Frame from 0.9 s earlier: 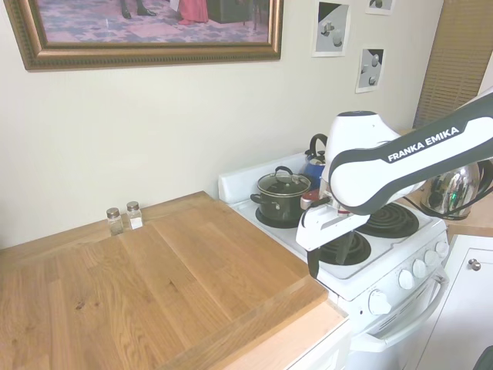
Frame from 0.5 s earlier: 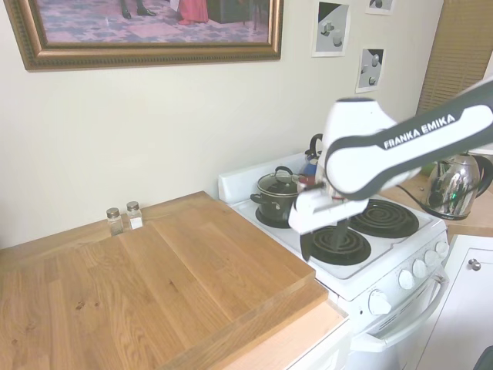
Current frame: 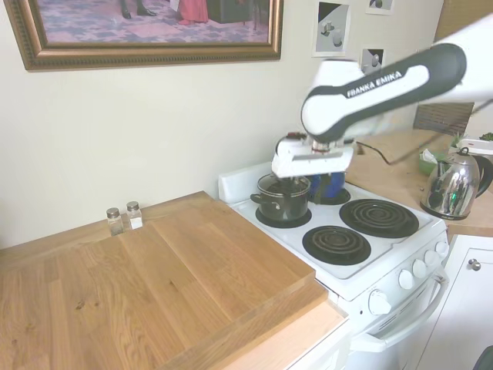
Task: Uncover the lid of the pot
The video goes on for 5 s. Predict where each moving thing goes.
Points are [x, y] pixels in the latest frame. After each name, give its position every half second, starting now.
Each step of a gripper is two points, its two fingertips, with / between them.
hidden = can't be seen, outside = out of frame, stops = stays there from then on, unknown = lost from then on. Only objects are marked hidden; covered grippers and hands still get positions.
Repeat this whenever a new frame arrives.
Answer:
glass pot lid with black handle: [283, 182] [283, 182] [283, 182] [283, 182] [283, 182] [285, 182] [284, 171] [267, 156] [233, 210] [236, 275] [211, 287]
robot gripper: [287, 203]/[317, 203] [277, 174]/[304, 172] [276, 172]/[296, 170] [278, 173]/[290, 172] [281, 173]/[289, 173] [283, 172]/[290, 173] [283, 161]/[290, 162] [267, 144]/[274, 146] [229, 197]/[238, 198] [233, 263]/[241, 265] [209, 276]/[217, 279]

